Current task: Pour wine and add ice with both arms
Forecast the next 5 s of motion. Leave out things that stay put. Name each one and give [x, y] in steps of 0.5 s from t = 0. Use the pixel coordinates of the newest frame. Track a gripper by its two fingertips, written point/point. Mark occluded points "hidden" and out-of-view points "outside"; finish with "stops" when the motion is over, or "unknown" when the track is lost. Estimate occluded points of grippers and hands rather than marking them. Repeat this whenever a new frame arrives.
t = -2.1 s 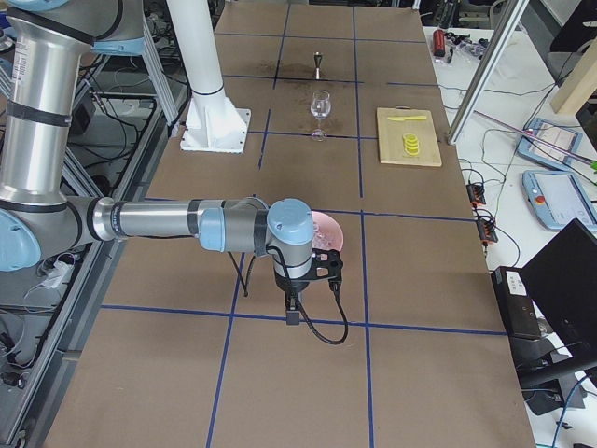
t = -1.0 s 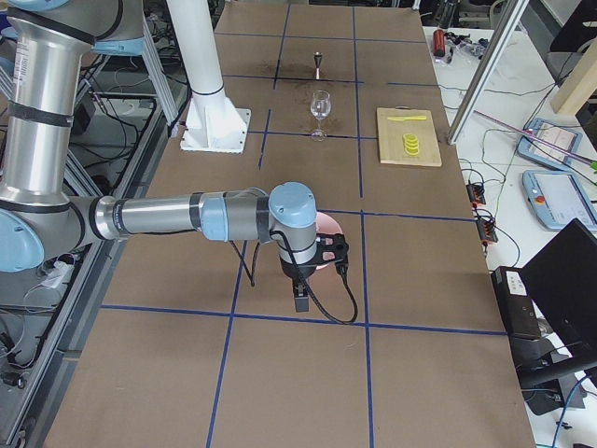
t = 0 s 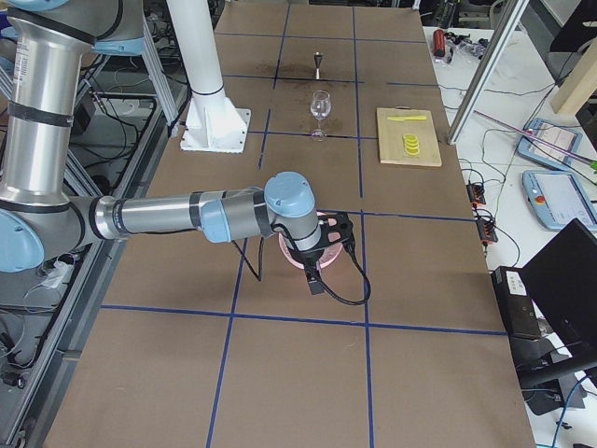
robot's left gripper: outside outside outside/[345, 0] [357, 7]/[347, 14] [349, 32]/[341, 39] [336, 43]/[330, 51] [325, 53]/[320, 61] [320, 60]/[316, 69] [320, 66]/[316, 75] [320, 68]/[317, 76] [321, 71]/[319, 76]
robot's right gripper: [312, 257]/[319, 289] [314, 255]/[321, 287] [319, 248]/[329, 278] stops

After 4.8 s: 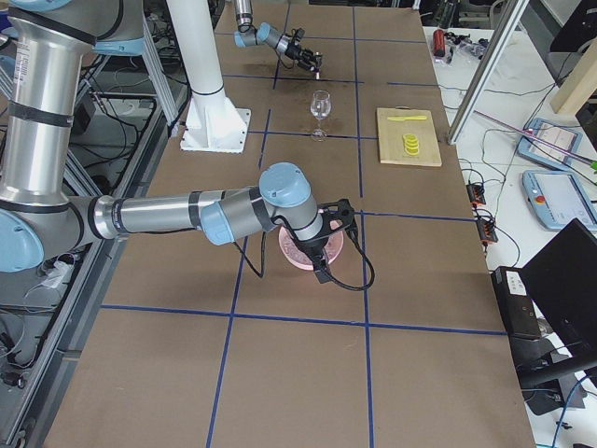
steel jigger: [318, 65] [318, 65] [318, 65] [318, 65] [318, 65] [317, 63] [315, 61] [314, 63] [313, 70] [313, 75] [315, 79]
robot's left gripper: [321, 70]/[318, 76] [321, 71]/[319, 76] [321, 71]/[319, 76] [321, 71]/[319, 76] [321, 72]/[320, 74] [321, 71]/[321, 73] [320, 69]/[319, 71] [316, 69]/[314, 72] [315, 79]/[311, 81] [316, 88]/[312, 89] [318, 91]/[313, 92]

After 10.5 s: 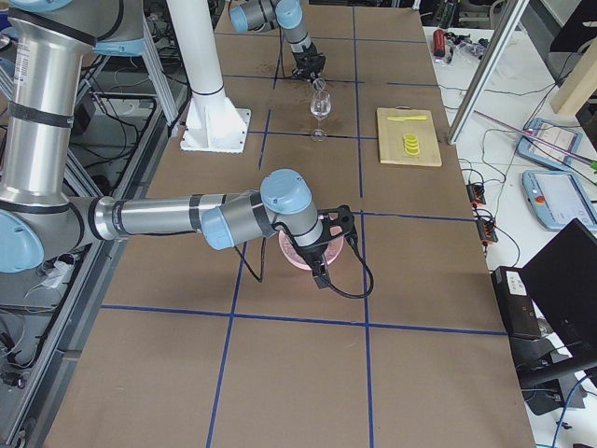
steel jigger: [317, 82] [317, 82] [317, 82] [320, 74] [327, 59] [332, 48] [332, 42] [328, 44] [322, 49] [315, 54] [314, 58]
robot's left gripper: [317, 86]/[312, 88] [317, 86]/[313, 88] [317, 86]/[313, 88] [317, 82]/[313, 84] [328, 67]/[323, 70] [336, 57]/[332, 60] [334, 52]/[330, 55] [337, 46]/[334, 48] [326, 53]/[324, 55] [319, 62]/[317, 64] [317, 69]/[315, 72]

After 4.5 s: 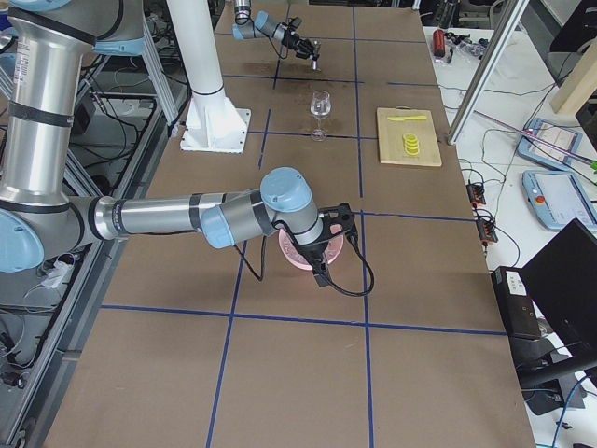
steel jigger: [315, 54] [314, 58] [313, 62] [312, 64] stops
robot's left gripper: [319, 63]/[317, 65] [317, 70]/[315, 72] [316, 71]/[315, 73] [316, 72]/[314, 74] [314, 73]/[313, 75] [314, 73]/[312, 75] [314, 72]/[311, 76] [315, 65]/[309, 74] [317, 60]/[312, 68] [317, 59]/[312, 67] [317, 54]/[312, 61]

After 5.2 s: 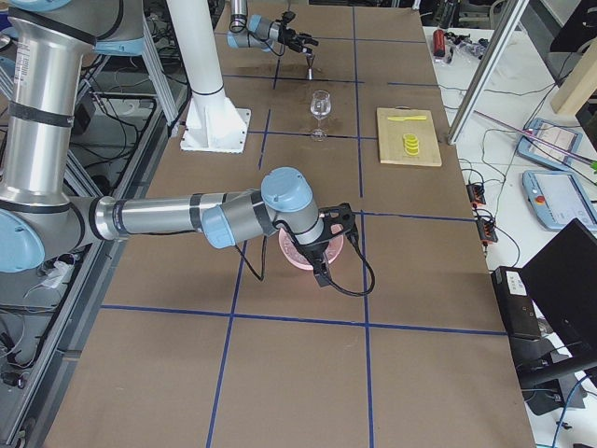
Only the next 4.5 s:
robot's left gripper: [318, 50]/[312, 57] [320, 44]/[313, 52] [329, 37]/[320, 47] [344, 28]/[334, 42] [362, 15]/[349, 28] outside outside outside outside outside

